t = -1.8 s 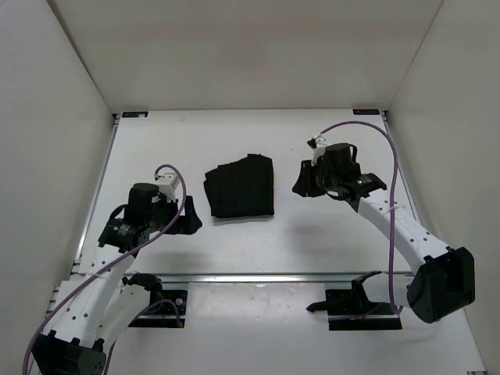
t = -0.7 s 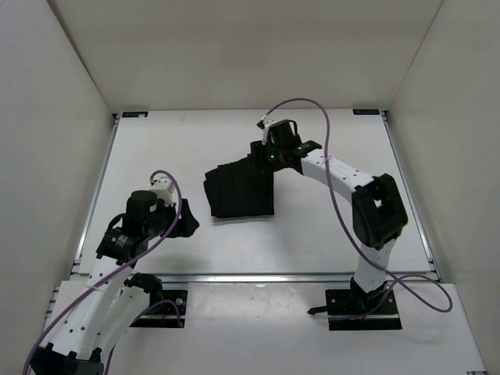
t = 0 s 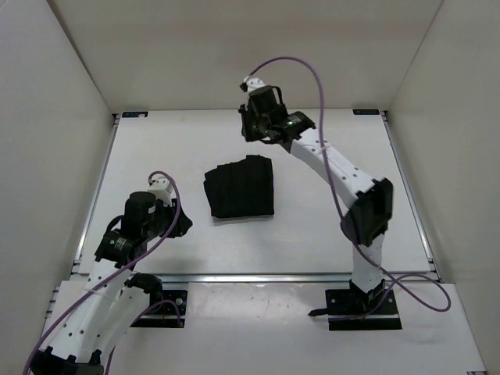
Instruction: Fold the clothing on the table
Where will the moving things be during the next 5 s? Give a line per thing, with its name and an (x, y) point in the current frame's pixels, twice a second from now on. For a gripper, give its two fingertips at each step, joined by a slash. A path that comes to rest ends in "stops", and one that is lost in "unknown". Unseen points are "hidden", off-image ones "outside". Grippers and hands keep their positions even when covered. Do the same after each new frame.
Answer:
black pleated skirt: (241, 188) (241, 188) (241, 188) (243, 180) (246, 134) (259, 191) (264, 204) (265, 206) (265, 206) (253, 195) (244, 188)
left gripper: (179, 199)/(192, 224) (188, 200)/(201, 224) (188, 201)/(201, 224) (188, 201)/(201, 224) (187, 201)/(200, 224) (188, 200)/(201, 225) (184, 201)/(196, 226) (208, 217)/(215, 238) (209, 221)/(214, 239) (199, 208)/(200, 221) (196, 202)/(195, 208)
right gripper: (245, 140)/(240, 110) (243, 131)/(244, 104) (242, 165)/(232, 162) (256, 150)/(251, 147) (291, 86)/(287, 79) (255, 86)/(257, 75) (289, 129)/(292, 101) (301, 209)/(298, 182) (301, 228)/(297, 209) (277, 181)/(275, 170) (279, 164)/(280, 158)

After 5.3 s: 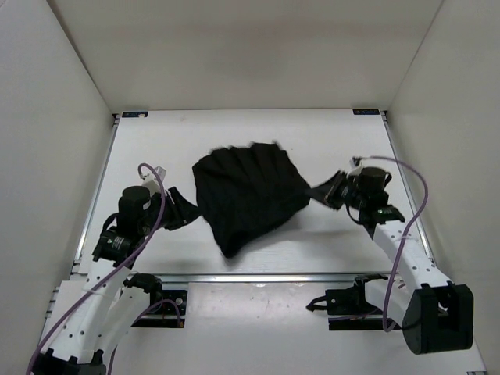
black pleated skirt: (248, 192) (255, 206) (255, 206) (258, 204) (242, 172) (242, 129) (252, 99) (254, 187) (257, 208) (258, 215) (258, 219)
left gripper: (200, 209)/(200, 213) (212, 243)/(221, 254) (214, 254)/(221, 261) (215, 248)/(218, 252) (191, 164)/(190, 169) (184, 118)/(182, 123) (189, 109)/(188, 115) (207, 225)/(207, 228) (205, 243)/(205, 246) (207, 231)/(207, 234) (209, 217)/(208, 220)
right gripper: (306, 194)/(307, 191) (301, 227)/(302, 224) (299, 230)/(301, 226) (300, 226)/(302, 223) (319, 167)/(320, 164) (326, 122)/(327, 119) (325, 104)/(325, 100) (306, 212)/(307, 209) (312, 241)/(312, 238) (313, 233)/(313, 230) (313, 221)/(313, 217)

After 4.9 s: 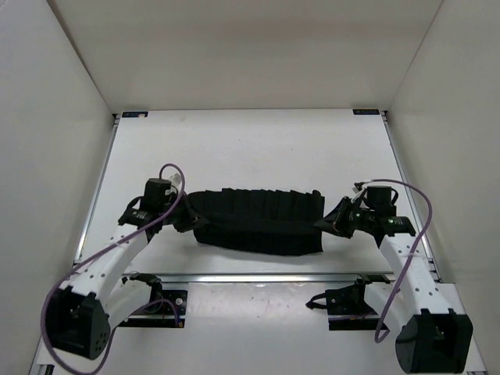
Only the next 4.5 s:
black pleated skirt: (259, 220) (255, 213) (250, 206) (251, 205) (252, 203) (259, 199) (265, 193) (253, 197) (250, 200) (249, 200)
left gripper: (209, 221)/(208, 224) (207, 200)/(202, 207) (205, 178)/(194, 190) (203, 191)/(195, 201) (201, 209)/(199, 216) (207, 219)/(210, 223) (229, 213)/(230, 218) (225, 213)/(227, 218) (222, 214)/(221, 222) (220, 213)/(216, 224)
right gripper: (313, 227)/(314, 223) (320, 204)/(312, 199) (329, 183)/(310, 175) (323, 207)/(314, 201) (317, 216)/(315, 212) (320, 213)/(322, 210) (301, 182)/(301, 177) (239, 199)/(236, 192) (235, 202)/(230, 188) (237, 192)/(229, 170)

